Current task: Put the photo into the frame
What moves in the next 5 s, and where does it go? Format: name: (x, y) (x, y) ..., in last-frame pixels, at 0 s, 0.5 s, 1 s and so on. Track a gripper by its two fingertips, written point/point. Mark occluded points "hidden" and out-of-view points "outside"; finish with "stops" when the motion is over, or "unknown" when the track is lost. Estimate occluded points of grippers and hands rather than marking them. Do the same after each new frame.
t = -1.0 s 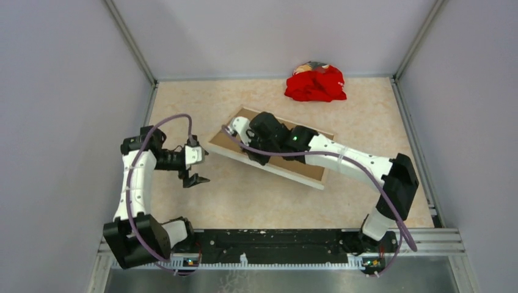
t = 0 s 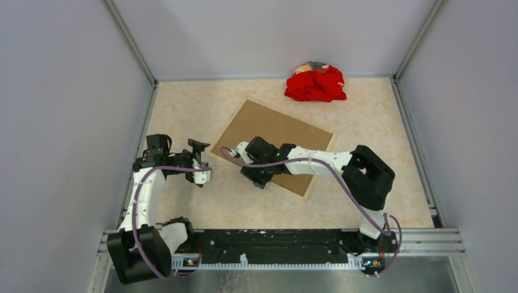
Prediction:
white picture frame with photo: (274, 146) (274, 146) (274, 146) (275, 148) (274, 150) (275, 149) (275, 148) (275, 146) (276, 142) (284, 124) (298, 101)
robot's left gripper: (210, 146)/(210, 169) (215, 146)/(213, 168) (217, 154)/(215, 175) (220, 154)/(217, 174) (225, 151)/(220, 166) (227, 150)/(225, 155) (226, 146)/(225, 151) (226, 144)/(225, 149) (227, 135)/(225, 148) (205, 99)/(213, 123) (198, 101)/(211, 121)
robot's right gripper: (256, 184)/(262, 174) (255, 179)/(259, 173) (255, 177)/(256, 175) (258, 179)/(258, 179) (254, 177)/(255, 176) (253, 173)/(259, 166) (262, 182)/(272, 163) (273, 177)/(280, 163) (277, 164)/(279, 159) (275, 138)/(279, 134) (299, 95)/(304, 94)

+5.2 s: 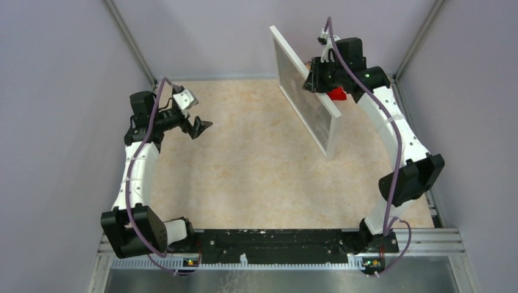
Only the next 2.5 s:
white picture frame with photo: (306, 94) (289, 117) (276, 143) (271, 155) (270, 159) (270, 159)
robot's left gripper: (198, 103)/(212, 122) (199, 106)/(212, 123) (200, 118)/(213, 131) (201, 127)/(214, 139) (199, 128)/(213, 139) (204, 143)/(218, 148)
robot's right gripper: (304, 87)/(309, 87) (298, 97)/(302, 98) (303, 155)/(306, 158) (301, 177)/(304, 179) (308, 161)/(328, 167) (343, 135)/(367, 140)

